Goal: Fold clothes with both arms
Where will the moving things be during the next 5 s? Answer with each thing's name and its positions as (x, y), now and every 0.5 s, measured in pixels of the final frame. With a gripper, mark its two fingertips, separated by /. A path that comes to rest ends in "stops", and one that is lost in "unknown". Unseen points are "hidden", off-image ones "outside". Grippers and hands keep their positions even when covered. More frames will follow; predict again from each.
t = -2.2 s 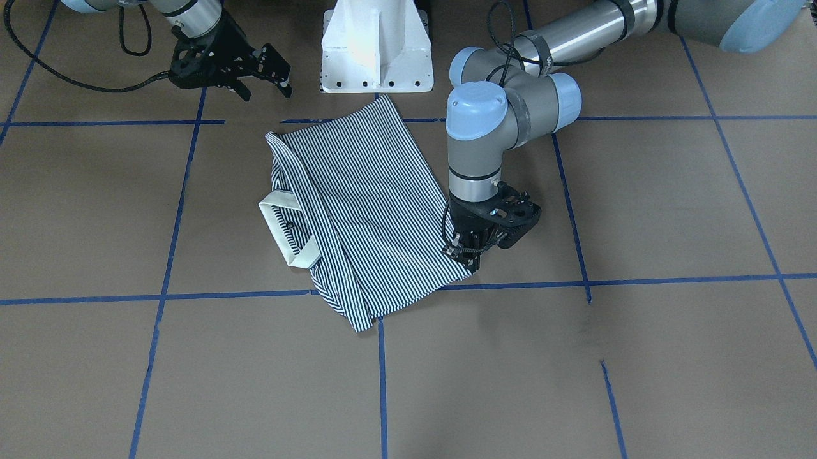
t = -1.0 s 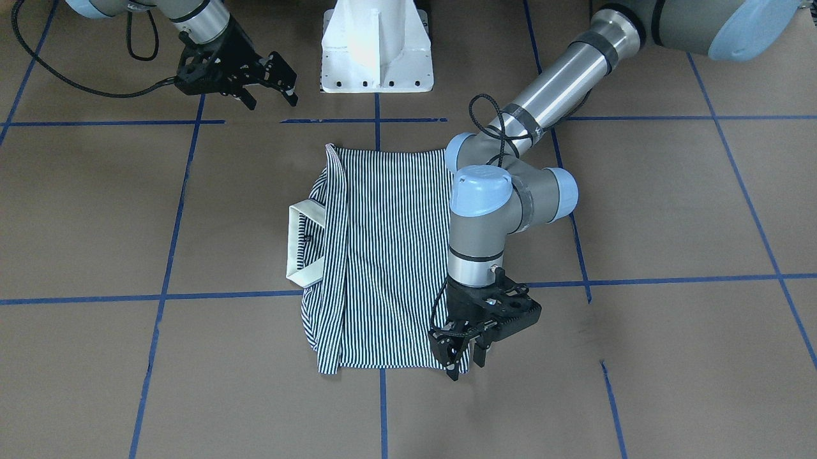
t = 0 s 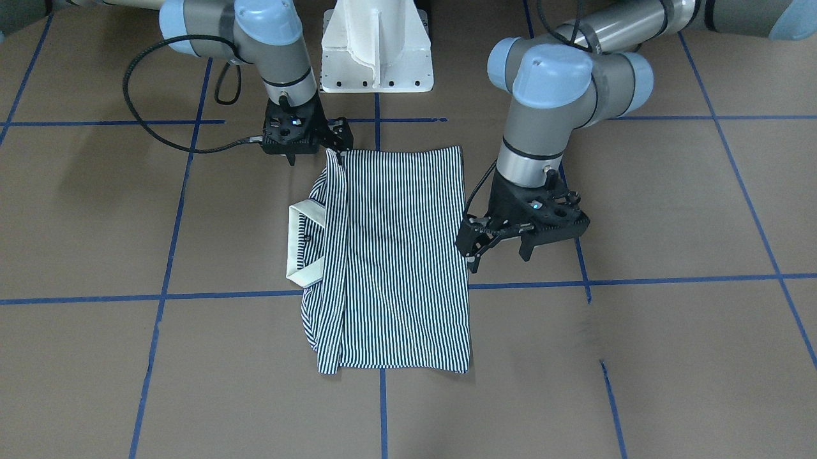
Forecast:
robot's left gripper: (521, 260)/(472, 271) (532, 225)/(483, 231) (532, 223)/(483, 229) (531, 222)/(483, 229) (530, 223)/(482, 229) (525, 221)/(478, 229) stops
robot's right gripper: (341, 163)/(297, 164) (358, 174)/(315, 175) (354, 171)/(313, 174) (346, 172)/(305, 175) (328, 175)/(286, 178) (283, 170)/(240, 173) (310, 186)/(265, 191) (343, 225)/(299, 232) (338, 233)/(295, 240) (317, 244)/(272, 251) (262, 268)/(213, 278)

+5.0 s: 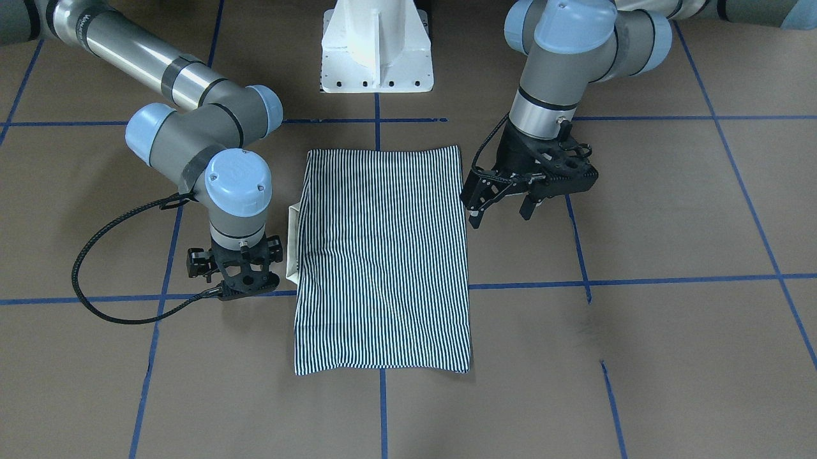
robot's left gripper: (521, 219)/(474, 226) (519, 215)/(472, 221) (484, 172)/(446, 184) (456, 139)/(424, 157) (461, 138)/(431, 157) (466, 145)/(437, 165) (464, 151)/(442, 167) (452, 160)/(451, 160) (449, 154)/(449, 155) stops
robot's right gripper: (263, 269)/(214, 278) (294, 267)/(243, 280) (314, 223)/(264, 235) (327, 183)/(279, 190) (330, 180)/(282, 187) (331, 179)/(283, 186) (331, 180)/(282, 187) (330, 180)/(282, 187) (344, 168)/(297, 168) (359, 152)/(320, 138) (358, 157)/(323, 141)

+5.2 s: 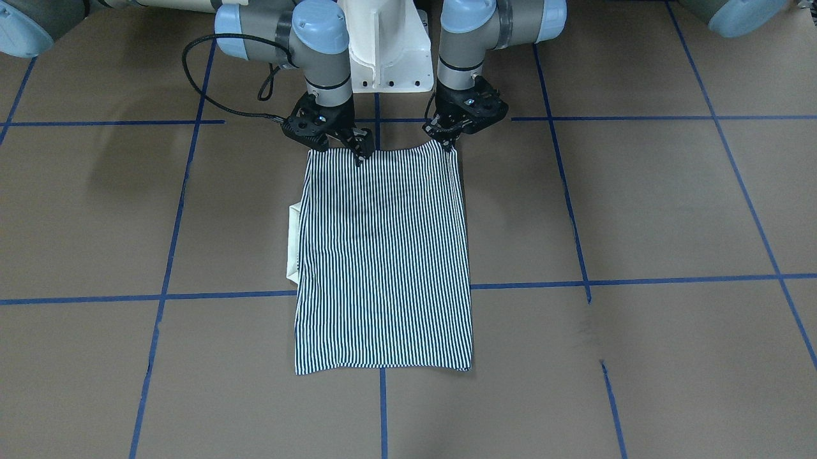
striped shirt with white collar: (382, 261) (382, 261) (382, 261) (382, 261) (382, 261) (382, 261) (383, 261) (387, 241) (392, 221) (396, 215) (398, 225)
robot's left gripper: (448, 150)/(447, 151) (448, 150)/(447, 151) (448, 150)/(447, 151) (448, 150)/(446, 150) (447, 150)/(446, 150) (447, 150)/(446, 150) (446, 149)/(445, 149) (441, 137)/(440, 138) (432, 96)/(431, 96) (437, 98)/(436, 98) (456, 136)/(455, 136)
robot's right gripper: (359, 164)/(324, 147) (362, 174)/(328, 158) (359, 175)/(325, 159) (358, 176)/(326, 161) (353, 174)/(333, 164) (353, 170)/(343, 166) (351, 169)/(348, 168) (349, 155)/(347, 154) (352, 130)/(349, 130) (352, 141)/(350, 141) (357, 170)/(355, 170)

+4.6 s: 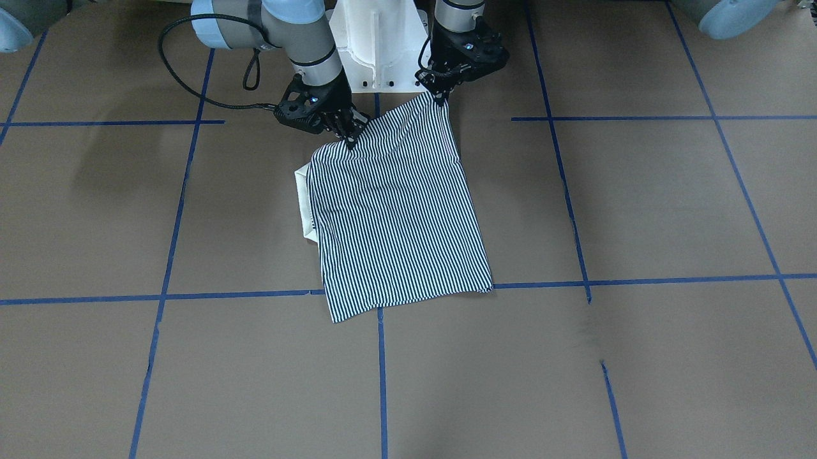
striped shirt with white collar: (397, 214) (398, 227) (399, 239) (401, 247) stops
robot's left gripper: (440, 104)/(439, 105) (456, 141)/(455, 141) (459, 156)/(458, 157) (517, 250)/(495, 265) (546, 257)/(507, 279) (537, 233)/(497, 251) (541, 226)/(501, 244) (540, 223)/(499, 241) (538, 222)/(498, 239) (553, 225)/(511, 241) (666, 243)/(613, 250)
robot's right gripper: (353, 146)/(350, 145) (360, 177)/(357, 176) (368, 202)/(365, 201) (386, 283)/(373, 278) (367, 327)/(324, 311) (391, 283)/(342, 279) (400, 256)/(354, 261) (382, 271)/(338, 279) (322, 325)/(274, 339) (260, 354)/(202, 375) (90, 321)/(21, 344)

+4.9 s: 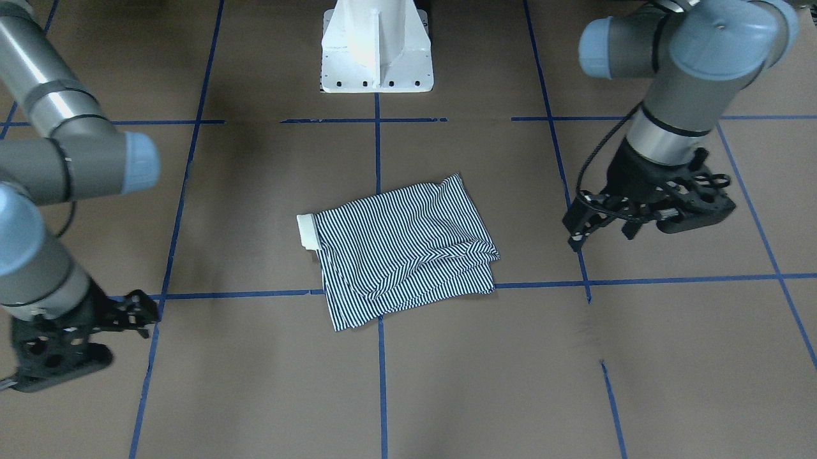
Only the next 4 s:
robot's left gripper: (628, 238)/(578, 248) outside/(753, 240) outside outside outside outside outside outside outside
robot's right gripper: (142, 334)/(76, 356) outside outside outside outside outside stops

